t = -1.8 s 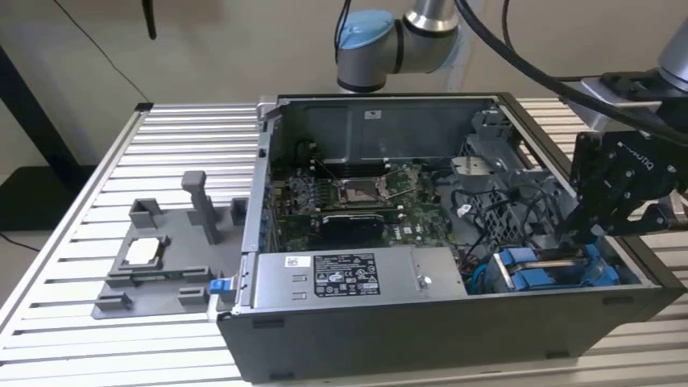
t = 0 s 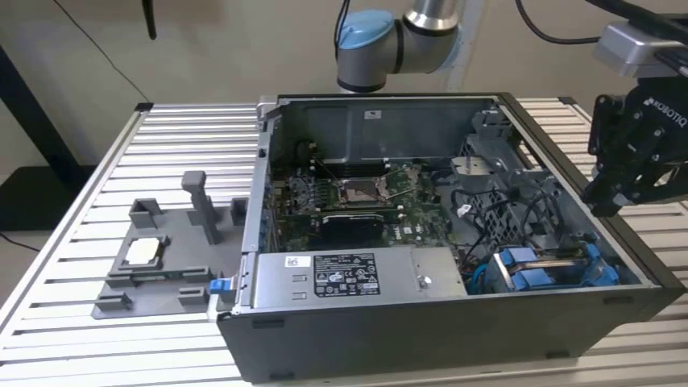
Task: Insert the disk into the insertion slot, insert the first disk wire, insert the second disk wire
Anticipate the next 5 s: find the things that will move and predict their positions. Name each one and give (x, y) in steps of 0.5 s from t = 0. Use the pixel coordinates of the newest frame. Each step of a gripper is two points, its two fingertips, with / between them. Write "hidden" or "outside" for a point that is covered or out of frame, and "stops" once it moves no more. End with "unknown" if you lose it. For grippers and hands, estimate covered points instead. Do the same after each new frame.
gripper: (590, 202)/(600, 214) (583, 202)/(593, 214) (569, 199)/(578, 212) (553, 195)/(562, 207) (538, 188)/(546, 200) (526, 181)/(534, 192) (520, 177)/(527, 188) stops

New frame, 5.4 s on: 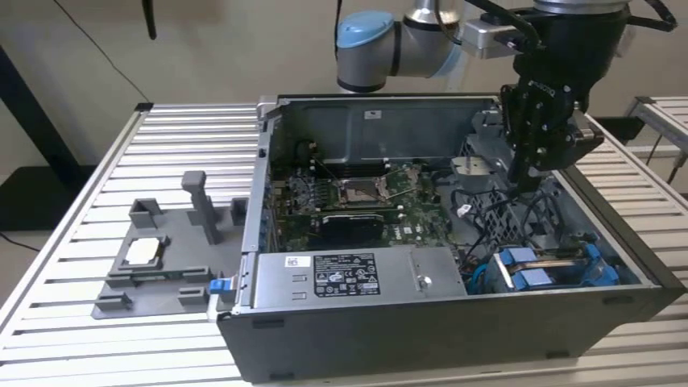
gripper: (517, 181)/(525, 190) (517, 183)/(525, 192) (515, 184)/(524, 193) (511, 184)/(519, 193) (506, 185)/(515, 194) (501, 188)/(510, 196) stops

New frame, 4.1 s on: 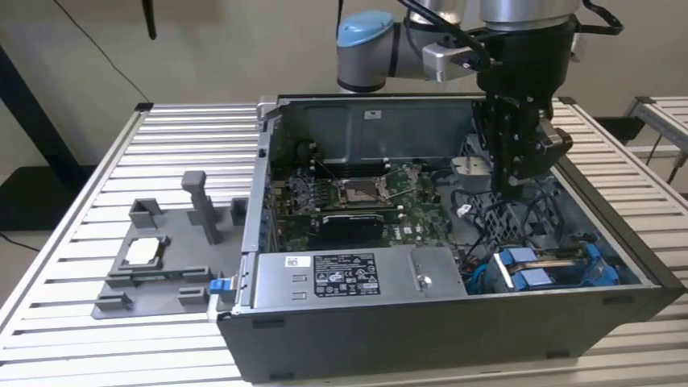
black disk wire with white tag: (477, 206) (478, 206) (479, 206) (480, 206) (480, 205) (483, 206) (487, 208) (490, 210) (494, 211) (498, 212) (499, 213)
gripper: (500, 191)/(509, 199) (501, 191)/(510, 199) (503, 193)/(509, 198) (504, 194)/(508, 197) (505, 194)/(508, 197) (508, 198)/(511, 201) (513, 204)/(516, 207) (518, 210)/(522, 213) (524, 217)/(527, 220) (531, 226)/(535, 229) (533, 228)/(537, 232)

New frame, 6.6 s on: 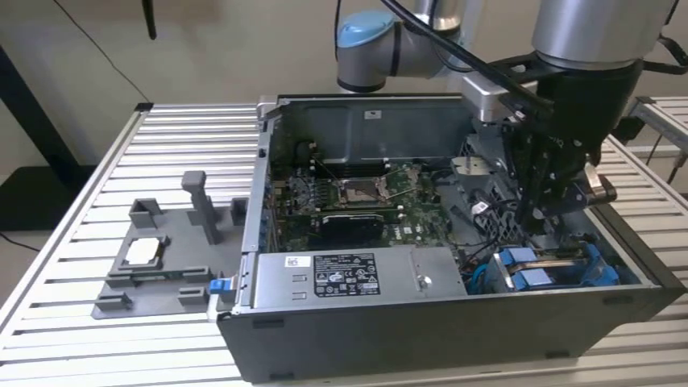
gripper: (526, 222)/(530, 226) (537, 222)/(540, 226) (546, 222)/(550, 226) (550, 222)/(554, 226) (543, 223)/(546, 227) (542, 221)/(545, 225) (544, 223)/(547, 227) (548, 226)/(551, 230) (551, 228)/(554, 232) stops

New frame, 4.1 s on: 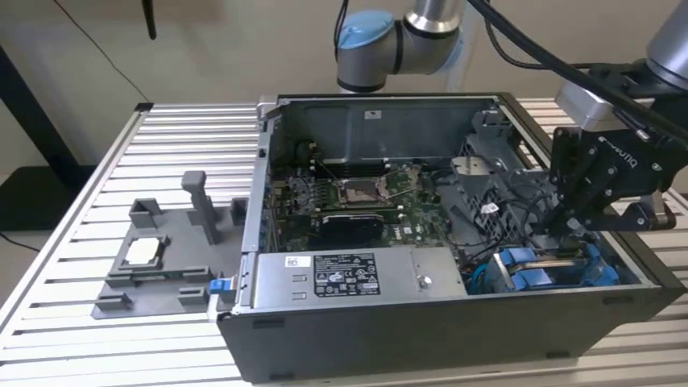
gripper: (551, 228)/(554, 232) (549, 230)/(552, 235) (550, 233)/(553, 238) (552, 235)/(556, 240) (552, 236)/(555, 240) (552, 237)/(555, 242) stops

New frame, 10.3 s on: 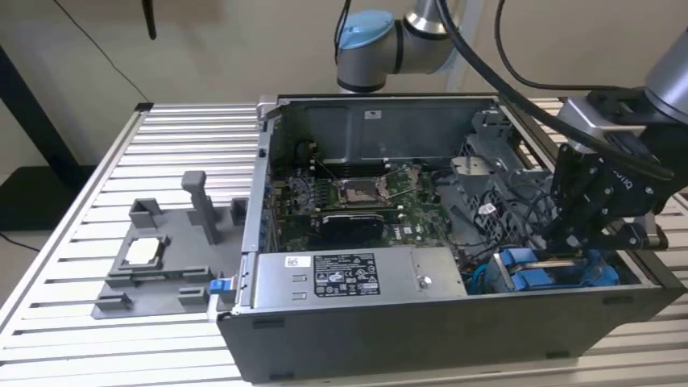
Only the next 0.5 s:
gripper: (548, 240)/(555, 251) (556, 228)/(563, 239)

